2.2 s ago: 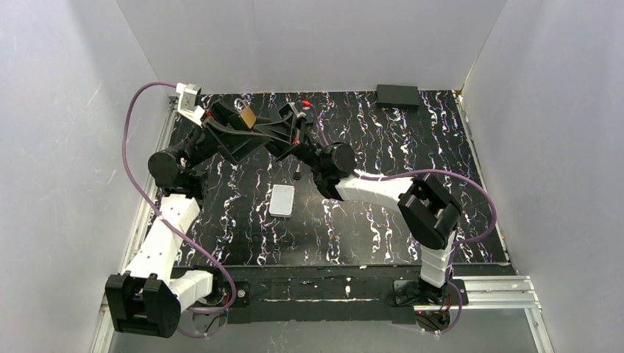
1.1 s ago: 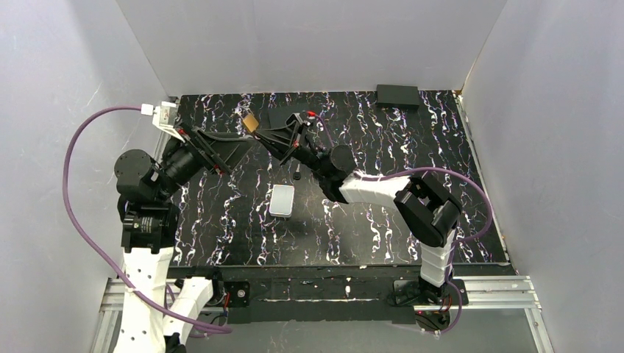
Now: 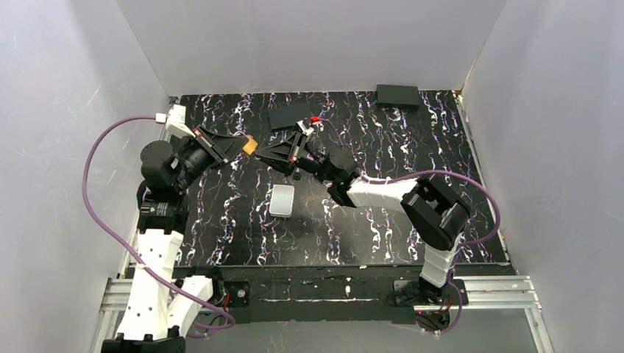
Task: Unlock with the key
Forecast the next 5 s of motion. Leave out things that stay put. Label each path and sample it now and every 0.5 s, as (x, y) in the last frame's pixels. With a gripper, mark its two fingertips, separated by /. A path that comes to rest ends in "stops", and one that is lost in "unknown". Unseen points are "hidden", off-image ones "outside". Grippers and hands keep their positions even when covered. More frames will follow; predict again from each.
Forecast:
brass padlock: (249, 144) (253, 152) (256, 155) (263, 159) (275, 166) (289, 171) stops
robot's left gripper: (245, 139)/(246, 139) (247, 149)/(248, 149) (252, 151)/(253, 151) (259, 155)/(259, 155) (277, 164)/(277, 164) (291, 167)/(291, 167) (289, 164)/(292, 161) (284, 168)/(286, 165) (289, 165)/(290, 163) stops
robot's right gripper: (255, 153)/(255, 153) (258, 157)/(258, 161) (270, 165)/(273, 171) (280, 163)/(286, 168) (288, 169)/(291, 171) (291, 174)/(292, 174) (291, 174)/(291, 174) (290, 172)/(291, 172) (290, 171)/(290, 171) (290, 171)/(291, 172) (300, 177)/(310, 174)

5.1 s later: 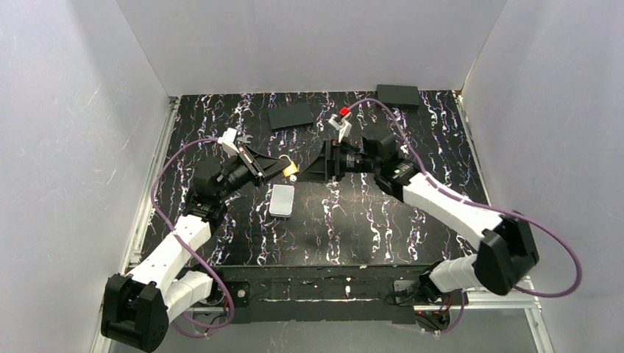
robot's right gripper: (297, 177)/(306, 175) (287, 189)/(305, 176) (286, 189)/(304, 178) (287, 185)/(299, 178) (290, 184)/(295, 180) (289, 183)/(293, 181) (287, 181)/(291, 179) (287, 179)/(290, 178) (289, 169)/(307, 168) (292, 167)/(302, 166) (288, 172)/(293, 171)

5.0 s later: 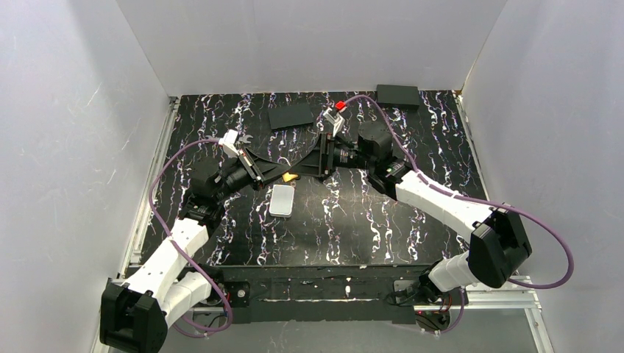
robot's left gripper: (289, 169)/(290, 169) (289, 168)/(289, 167) (288, 166)/(289, 166) (284, 170)/(289, 163) (282, 180)/(289, 173) (283, 183)/(291, 178) (290, 181)/(295, 177) (289, 178)/(294, 175) (288, 182)/(292, 177) (268, 178)/(284, 165) (266, 172)/(277, 171)
robot's right gripper: (289, 170)/(295, 169) (287, 174)/(290, 173) (284, 175)/(286, 175) (282, 179)/(284, 179) (289, 186)/(291, 184) (290, 194)/(293, 191) (290, 190)/(293, 187) (289, 188)/(292, 186) (288, 192)/(291, 189) (286, 196)/(289, 192) (291, 181)/(293, 179)

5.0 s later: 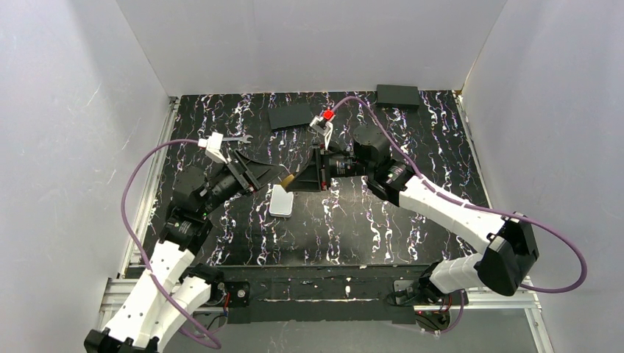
brass padlock: (287, 179) (288, 179) (288, 178) (286, 184) (285, 183) (302, 174) (324, 167) (358, 171) (364, 172) stops
robot's left gripper: (275, 171)/(283, 169) (280, 170)/(286, 167) (263, 170)/(276, 172) (275, 162)/(279, 181) (276, 171)/(278, 183) (267, 172)/(277, 182) (233, 189)/(258, 192) (226, 202)/(253, 204) (224, 202)/(251, 204) stops
robot's right gripper: (287, 186)/(288, 185) (286, 185)/(287, 183) (289, 190)/(290, 188) (287, 192)/(286, 190) (286, 188)/(285, 186) (294, 176)/(295, 175) (334, 172)/(337, 172) (357, 173)/(360, 174) (359, 165)/(372, 170) (373, 153)/(395, 159) (355, 160)/(382, 165)

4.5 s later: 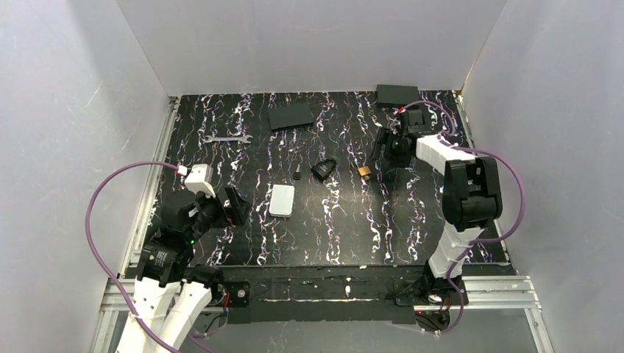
black padlock: (324, 169) (324, 169) hidden hidden hidden (324, 169) (342, 200) stops
robot's left gripper: (223, 202)/(250, 204) (222, 202)/(250, 203) (216, 201)/(245, 201) (210, 201)/(239, 200) (209, 204)/(238, 203) (212, 204)/(241, 203) (215, 204)/(243, 203) (238, 200)/(262, 199) (267, 165)/(287, 169) (286, 165)/(303, 172) (288, 174)/(300, 180)
robot's right gripper: (370, 158)/(390, 164) (363, 154)/(388, 158) (339, 170)/(366, 176) (311, 181)/(338, 186) (307, 168)/(332, 174) (314, 164)/(337, 170) (319, 168)/(334, 172) (334, 197)/(356, 198) (341, 189)/(365, 189) (351, 198)/(376, 198) (353, 201)/(377, 201)

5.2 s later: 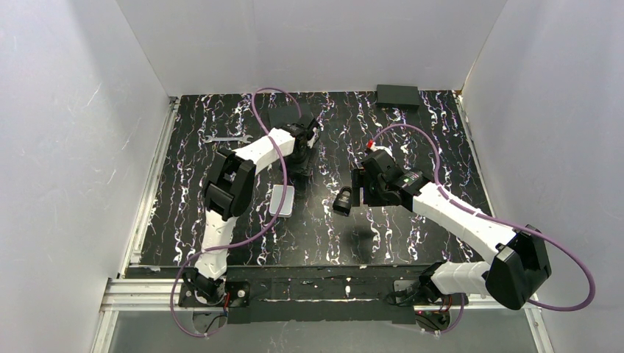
small black-headed key: (297, 174) hidden hidden (315, 166) (315, 166) (315, 166) (315, 166) (315, 166) (315, 169) (310, 181) (310, 184)
robot's left gripper: (291, 175)/(302, 179) (298, 177)/(301, 178) (297, 189)/(297, 189) (289, 175)/(302, 179) (300, 161)/(317, 163) (306, 163)/(319, 165) (310, 163)/(319, 164) (310, 164)/(318, 164) (311, 168)/(316, 169) (307, 181)/(312, 182) (309, 173)/(313, 172)
robot's right gripper: (353, 201)/(377, 201) (353, 200)/(377, 200) (349, 198)/(372, 199) (345, 191)/(368, 195) (345, 192)/(369, 195) (351, 197)/(375, 201) (351, 197)/(375, 201) (352, 199)/(376, 202) (354, 200)/(378, 203) (351, 193)/(375, 196) (336, 194)/(354, 197)

